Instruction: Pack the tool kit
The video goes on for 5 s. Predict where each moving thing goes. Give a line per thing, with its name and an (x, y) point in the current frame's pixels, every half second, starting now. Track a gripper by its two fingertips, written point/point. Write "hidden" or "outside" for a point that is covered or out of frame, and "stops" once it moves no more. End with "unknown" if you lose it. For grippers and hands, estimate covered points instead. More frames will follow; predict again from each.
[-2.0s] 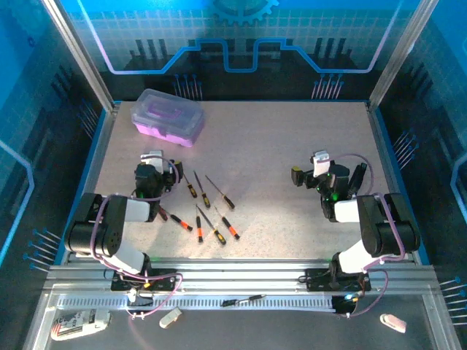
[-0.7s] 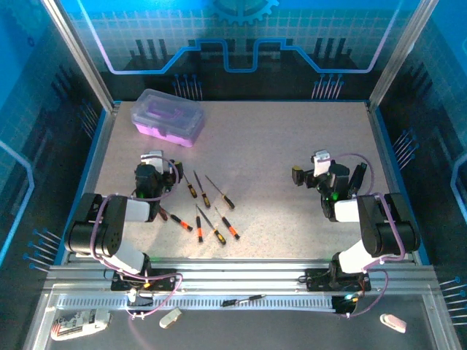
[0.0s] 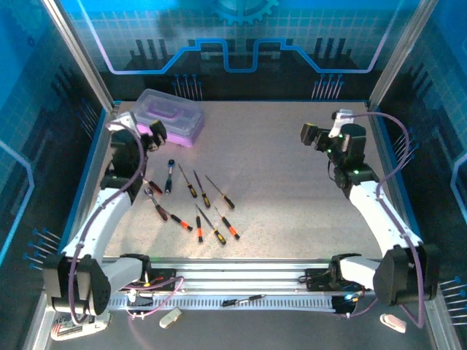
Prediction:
purple toolbox with clear lid: (168, 117) (168, 117) (169, 117) (177, 118) (215, 126) (252, 139) (254, 142) (257, 145) (266, 151) (275, 152) (278, 152)
robot's left gripper: (129, 132)/(155, 123) (136, 129)/(155, 114) (147, 126)/(164, 110) (155, 129)/(167, 116) (203, 134)/(216, 123) (240, 156)/(257, 146) (200, 115)/(219, 103) (212, 128)/(228, 119) (225, 148)/(241, 143) (251, 185)/(268, 185) (239, 156)/(262, 158)
robot's right gripper: (309, 126)/(335, 129) (305, 147)/(321, 156) (301, 149)/(318, 157) (302, 151)/(319, 159) (302, 148)/(319, 155) (306, 146)/(324, 153) (287, 155)/(305, 160) (265, 174)/(284, 175) (277, 172)/(295, 175) (295, 165)/(314, 170) (298, 154)/(317, 160)

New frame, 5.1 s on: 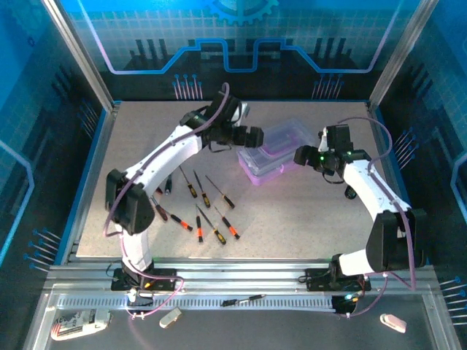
purple toolbox with clear lid: (278, 152) (277, 152) (269, 163) (268, 168) (264, 169) (259, 172) (256, 173) (255, 171) (253, 170) stops
robot's left gripper: (236, 139)/(259, 142) (245, 138)/(264, 140) (248, 163)/(267, 166) (244, 151)/(266, 154) (242, 157)/(267, 159) (238, 154)/(262, 159) (240, 159)/(259, 163) (237, 158)/(254, 160) stops
robot's right gripper: (298, 158)/(316, 164) (304, 157)/(317, 162) (297, 152)/(310, 157) (297, 158)/(310, 163) (284, 180)/(298, 184) (295, 166)/(312, 172) (292, 163)/(299, 171) (282, 162)/(288, 171) (275, 164)/(280, 173) (273, 164)/(276, 173) (273, 164)/(275, 172)

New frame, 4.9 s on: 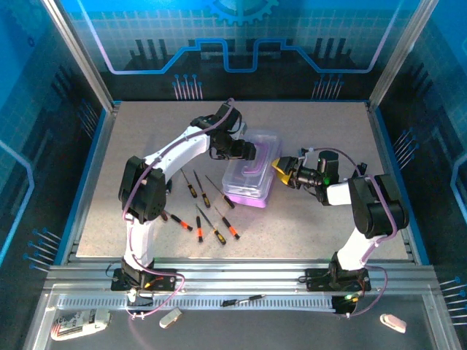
purple toolbox with clear lid: (252, 168) (254, 168) (257, 169) (256, 168) (255, 167) (254, 166) (254, 164) (255, 162) (255, 162) (256, 162) (265, 164)
robot's left gripper: (235, 157)/(251, 158) (234, 157)/(251, 159) (238, 158)/(255, 159) (238, 157)/(255, 159) (238, 155)/(254, 157) (237, 155)/(253, 156) (236, 153)/(252, 154) (237, 152)/(254, 154) (236, 150)/(253, 153) (240, 150)/(257, 153) (249, 150)/(266, 153)
robot's right gripper: (272, 164)/(275, 172) (273, 164)/(275, 172) (279, 163)/(281, 172) (284, 154)/(285, 161) (281, 164)/(284, 172) (276, 165)/(278, 173) (274, 162)/(275, 170) (280, 158)/(280, 166) (293, 147)/(291, 153) (300, 152)/(306, 158) (299, 163)/(307, 169)

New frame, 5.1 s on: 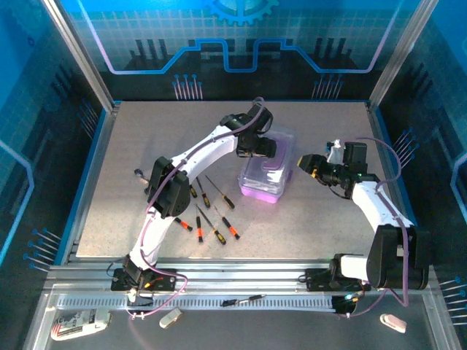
purple toolbox with clear lid: (268, 164) (271, 170) (272, 171) (272, 171) (274, 170) (284, 166) (285, 164) (285, 163) (283, 162) stops
robot's left gripper: (252, 152)/(269, 154) (255, 156)/(275, 160) (254, 161)/(274, 165) (254, 164)/(273, 168) (257, 164)/(275, 166) (265, 163)/(281, 160) (266, 162)/(281, 157) (266, 162)/(280, 156) (263, 162)/(282, 155) (255, 157)/(274, 151) (238, 155)/(256, 147)
robot's right gripper: (299, 163)/(307, 169) (305, 158)/(314, 165) (301, 157)/(312, 163) (297, 160)/(309, 167) (297, 161)/(308, 167) (299, 158)/(310, 165) (297, 155)/(307, 163) (297, 156)/(307, 163) (295, 153)/(304, 161) (293, 152)/(300, 160) (289, 146)/(296, 153)

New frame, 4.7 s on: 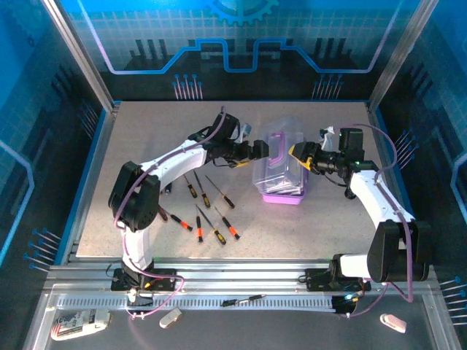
purple toolbox with clear lid: (281, 161) (279, 159) (278, 157) (277, 157) (277, 157) (277, 157) (277, 157) (277, 158) (276, 160) (275, 163) (270, 162)
robot's left gripper: (248, 161)/(268, 155) (237, 156)/(254, 149) (234, 150)/(249, 141) (233, 151)/(247, 142) (232, 149)/(244, 139) (230, 134)/(252, 128) (245, 135)/(272, 139) (243, 140)/(271, 145) (246, 150)/(267, 155) (247, 150)/(265, 154) (236, 147)/(251, 146)
robot's right gripper: (290, 151)/(298, 159) (284, 144)/(292, 151) (269, 142)/(278, 147) (258, 138)/(267, 143) (263, 133)/(272, 138) (302, 140)/(314, 146) (307, 169)/(321, 175) (309, 170)/(322, 176) (308, 170)/(319, 176) (304, 174)/(314, 179) (305, 176)/(309, 178)

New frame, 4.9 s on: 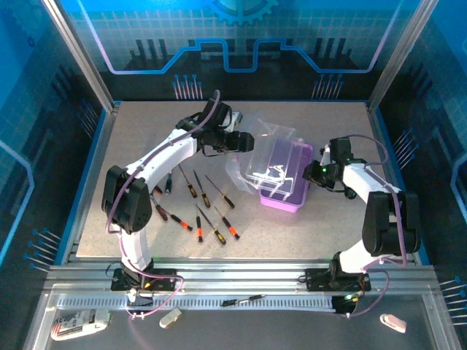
purple toolbox with clear lid: (271, 163) (268, 159) (266, 156) stops
robot's left gripper: (236, 147)/(252, 147) (230, 144)/(242, 139) (220, 145)/(234, 138) (212, 148)/(228, 139) (193, 125)/(212, 117) (161, 157)/(182, 145) (145, 198)/(161, 182) (154, 213)/(162, 204) (153, 213)/(161, 204) (154, 214)/(161, 203) (155, 213)/(157, 209)
robot's right gripper: (305, 176)/(310, 179) (305, 166)/(309, 168) (305, 157)/(309, 159) (304, 156)/(310, 159) (305, 145)/(315, 150) (311, 156)/(325, 165) (292, 168)/(296, 169) (282, 173)/(285, 174) stops

